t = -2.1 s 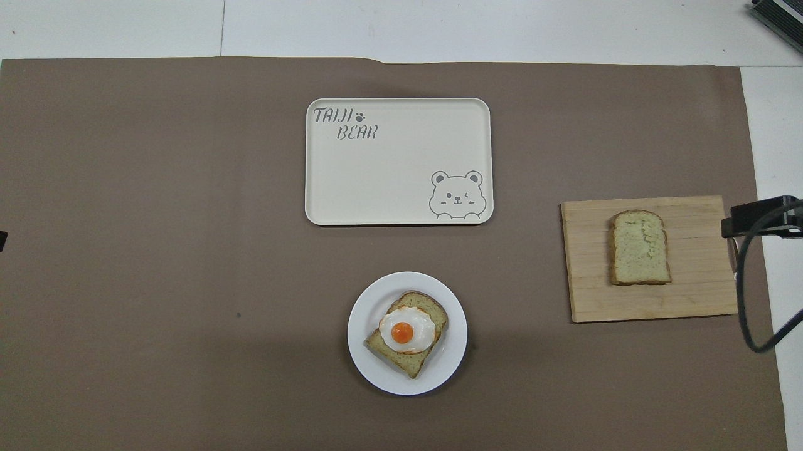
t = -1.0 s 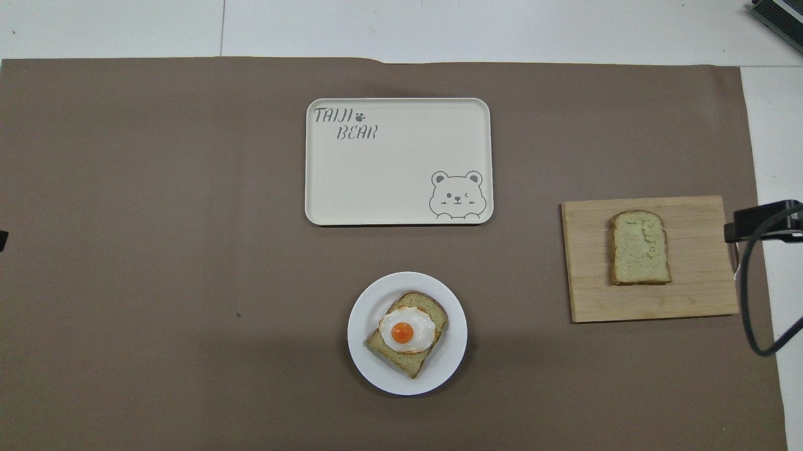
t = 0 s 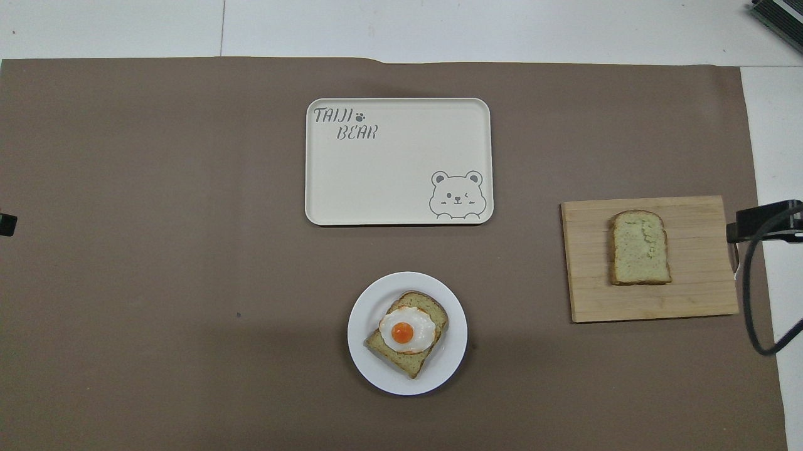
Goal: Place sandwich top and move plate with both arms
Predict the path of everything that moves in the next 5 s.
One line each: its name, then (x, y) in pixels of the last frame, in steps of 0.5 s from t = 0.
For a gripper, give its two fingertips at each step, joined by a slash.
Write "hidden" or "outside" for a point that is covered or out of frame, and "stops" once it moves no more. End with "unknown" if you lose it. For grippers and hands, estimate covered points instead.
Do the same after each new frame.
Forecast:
robot's left gripper: (6, 225)/outside (5, 225)/outside (5, 225)/outside (6, 225)/outside (7, 225)/outside (9, 225)/outside (3, 229)/outside (36, 237)/outside (56, 244)/outside stops
robot's right gripper: outside/(734, 234) outside/(731, 245) (801, 253)/(727, 246) outside/(739, 246) outside/(749, 248) outside/(748, 241) (775, 242)/(724, 245) (731, 245)/(693, 249) (707, 236)/(678, 239) (669, 234)/(649, 237) (659, 237)/(652, 238)

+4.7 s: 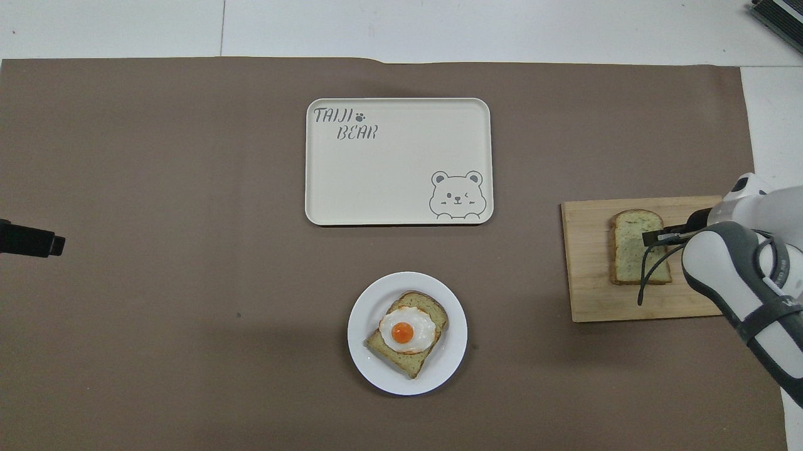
plain bread slice: (640, 248) (644, 250) (645, 257) (582, 256) (486, 259) (435, 299) (417, 313) (403, 319) stops
robot's left gripper: (56, 245)/outside (56, 245)/outside (57, 245)/outside (54, 245)/outside (54, 245)/outside (48, 245)/outside (50, 244)/outside (42, 248)/outside (43, 259)/outside (136, 301)/(91, 290) (203, 331)/(175, 328)
robot's right gripper: (660, 235)/(649, 237) (668, 238)/(662, 239) (670, 248)/(665, 248) (605, 246)/(601, 246) (515, 252)/(510, 251) (466, 294)/(461, 293) (449, 311)/(444, 309) (440, 319)/(426, 312) (478, 297)/(441, 277) (579, 246)/(532, 230) (720, 213)/(657, 212)

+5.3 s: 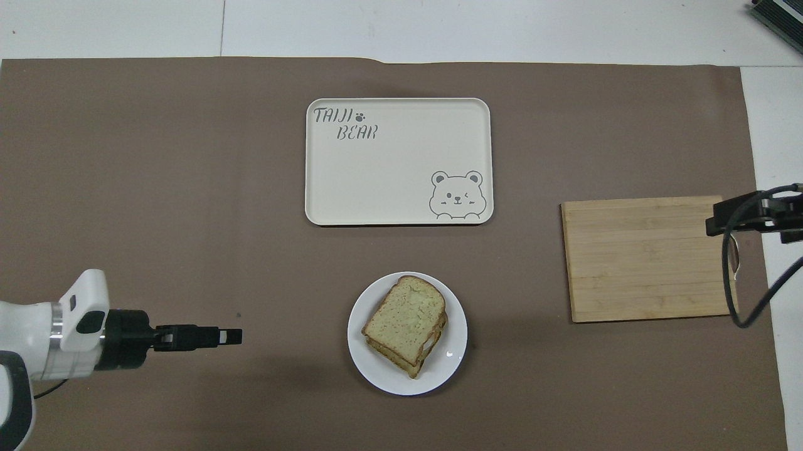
robot's left gripper: (239, 335)/(217, 335) (315, 351)/(297, 350) (345, 348)/(329, 347) (359, 352)/(347, 351) (363, 354)/(354, 353) (365, 350)/(357, 351) (366, 350)/(359, 351) (363, 348)/(362, 349) (363, 348)/(362, 348) (365, 345)/(364, 345) (362, 335)/(361, 335)

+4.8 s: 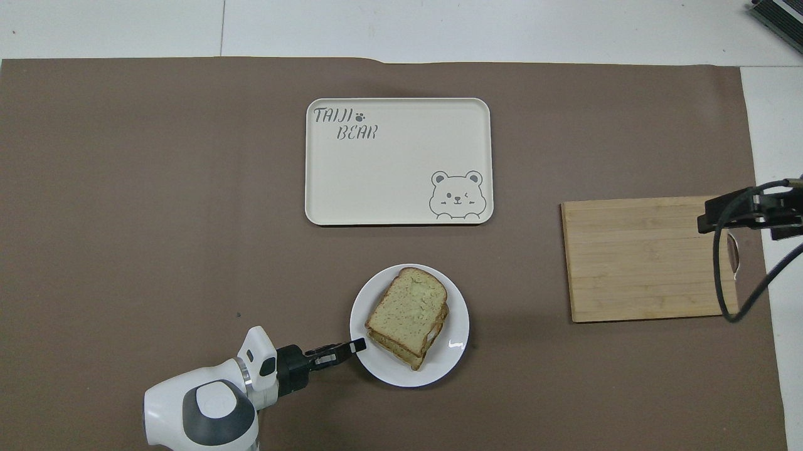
plain bread slice: (408, 311) (405, 292) (398, 262) (397, 219) (409, 179) (417, 155) (411, 158) (400, 150) stops
round white plate: (409, 324) (407, 307) (402, 277) (403, 235) (414, 196) (420, 173) (414, 174) (404, 168) stops
toast with fried egg: (409, 326) (406, 308) (401, 279) (402, 238) (412, 198) (419, 175) (413, 176) (403, 169) stops
robot's left gripper: (364, 341)/(363, 341) (365, 326)/(364, 327) (355, 302)/(354, 303) (356, 253)/(355, 254) (375, 210)/(374, 211) (380, 196)/(379, 197) (375, 195)/(373, 196) (360, 180)/(353, 184) (344, 161)/(315, 178) (329, 150)/(298, 165) (303, 141)/(274, 156)

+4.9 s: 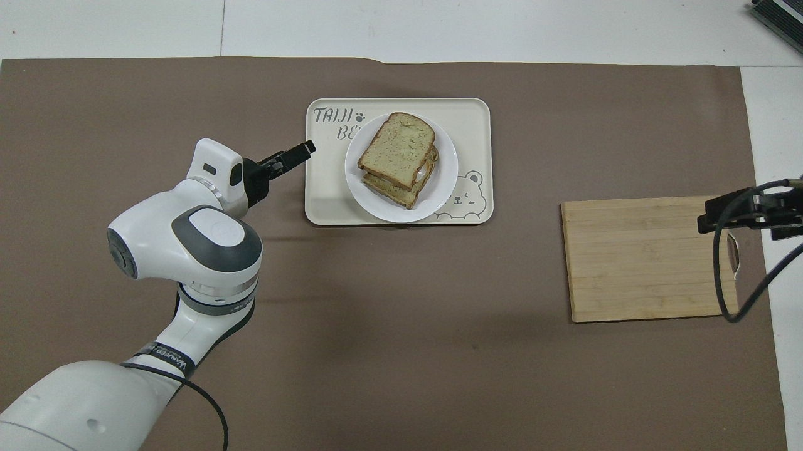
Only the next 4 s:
robot's left gripper: (310, 143)/(280, 157) (276, 140)/(248, 153) (241, 141)/(208, 148) (186, 154)/(144, 152) (145, 168)/(95, 157) (99, 190)/(40, 172) (76, 231)/(9, 213) (76, 233)/(7, 221) (67, 233)/outside

